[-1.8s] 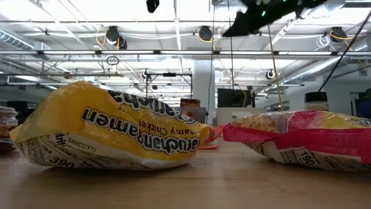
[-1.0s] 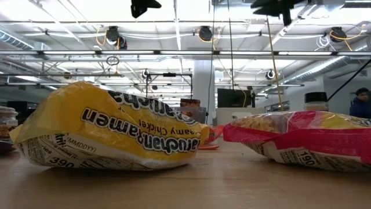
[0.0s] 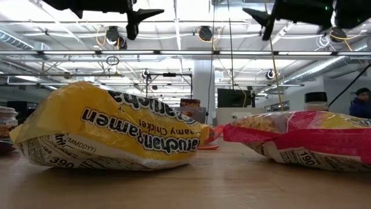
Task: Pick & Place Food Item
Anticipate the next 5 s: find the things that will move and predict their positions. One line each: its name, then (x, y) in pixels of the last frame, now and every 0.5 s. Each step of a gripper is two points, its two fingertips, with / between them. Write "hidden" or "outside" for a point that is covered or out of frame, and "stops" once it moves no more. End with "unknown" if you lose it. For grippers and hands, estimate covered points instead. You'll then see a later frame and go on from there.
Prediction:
robot's left gripper: (164, 10)/outside (167, 5)/outside (167, 3)/outside (166, 0)/outside stops
robot's right gripper: outside/(241, 12) (261, 7)/(260, 18) (317, 37)/(312, 44) (310, 61)/(307, 63) (332, 80)/(329, 86) (319, 87)/(317, 87) (323, 97)/(318, 94) (327, 112)/(323, 109) (321, 112)/(317, 109) (320, 112)/(317, 108) (326, 116)/(322, 112)

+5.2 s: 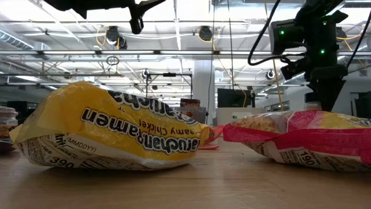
spice bottle with purple label and black cap: (317, 121) (316, 121) (315, 121) (314, 121) (297, 102) (267, 70) (244, 46) (229, 36) (214, 25) (210, 21) (209, 19)
robot's left gripper: outside outside outside outside outside (165, 1)/outside (166, 7)/outside (184, 9)/outside (200, 15)/(200, 1) (200, 26)/(202, 13) (203, 22)/(204, 9)
robot's right gripper: (330, 118)/(327, 114) (326, 118)/(323, 115) (316, 118)/(315, 116) (315, 118)/(314, 116) (314, 117)/(314, 116) (277, 84)/(278, 86) (235, 42)/(237, 49) (214, 25)/(214, 36) (210, 19)/(210, 30) (208, 18)/(208, 29) (207, 14)/(206, 25)

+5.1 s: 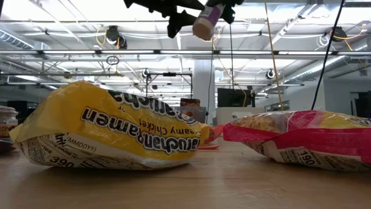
spice bottle with purple label and black cap: (209, 19) (217, 13) (218, 14) (217, 14) (214, 13) (206, 8) (202, 5) stops
robot's left gripper: (203, 21)/(205, 8) (208, 17)/(209, 3) (208, 20)/(210, 6) (207, 20)/(208, 3) (205, 25)/outside (209, 21)/outside (210, 19)/outside (210, 15)/outside stops
robot's right gripper: (205, 11)/(204, 23) (199, 7)/(199, 19) (200, 9)/(200, 21) (200, 9)/(200, 21) (200, 10)/(200, 22) outside/(192, 11) outside/(189, 7) stops

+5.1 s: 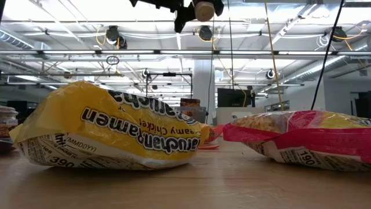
spice bottle with purple label and black cap: (203, 5) (203, 5) (202, 6) (195, 7) (189, 9) (189, 10) (190, 9) (189, 10) stops
robot's left gripper: (210, 13)/outside (210, 13)/(212, 0) (210, 14)/(211, 1) (200, 19)/(202, 8) (196, 20)/(198, 10) (197, 18)/(198, 7) (197, 19)/(198, 8) (196, 21)/(197, 10) (191, 28)/(193, 18) stops
robot's right gripper: outside/(192, 8) outside/(193, 10) outside/(196, 1) outside/(205, 3) outside outside outside/(205, 1) outside outside/(195, 5) outside/(188, 12) outside/(186, 14)

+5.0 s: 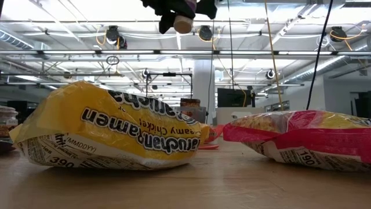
spice bottle with purple label and black cap: (187, 12) (188, 11) (188, 10) (189, 10) (189, 7) (189, 3) (192, 3) stops
robot's left gripper: (192, 27)/(194, 17) (193, 25)/(196, 15) (195, 21)/(197, 11) (195, 21)/(198, 10) (195, 20)/(198, 8) (189, 13)/outside (182, 11)/outside (177, 14)/outside (166, 8)/outside (167, 5)/outside outside
robot's right gripper: outside/(186, 14) (186, 0)/(187, 20) (183, 0)/(185, 20) (184, 5)/(184, 16) (186, 1)/(187, 12) outside/(187, 5) outside/(189, 5) outside/(190, 5) outside/(191, 6) outside/(190, 10) outside/(186, 11)

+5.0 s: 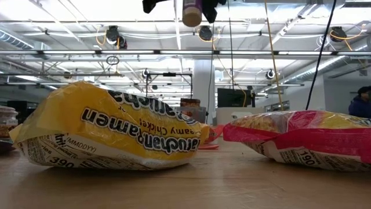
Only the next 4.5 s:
spice bottle with purple label and black cap: (192, 5) (187, 15) (184, 16) (181, 17) (179, 18) (178, 18) stops
robot's left gripper: outside (168, 13)/outside (171, 5)/outside (170, 11)/outside (175, 18)/outside (177, 20)/outside (178, 17)/(180, 2) (178, 17)/(180, 3) (178, 18)/(179, 5) (176, 20)/(178, 8)
robot's right gripper: outside/(186, 11) (183, 12)/(181, 23) (183, 11)/(180, 22) (176, 15)/(173, 27) (172, 12)/(169, 23) (173, 12)/(170, 23) (173, 12)/(170, 24) (173, 12)/(170, 24) (173, 8)/(170, 28) (181, 11)/(180, 33)

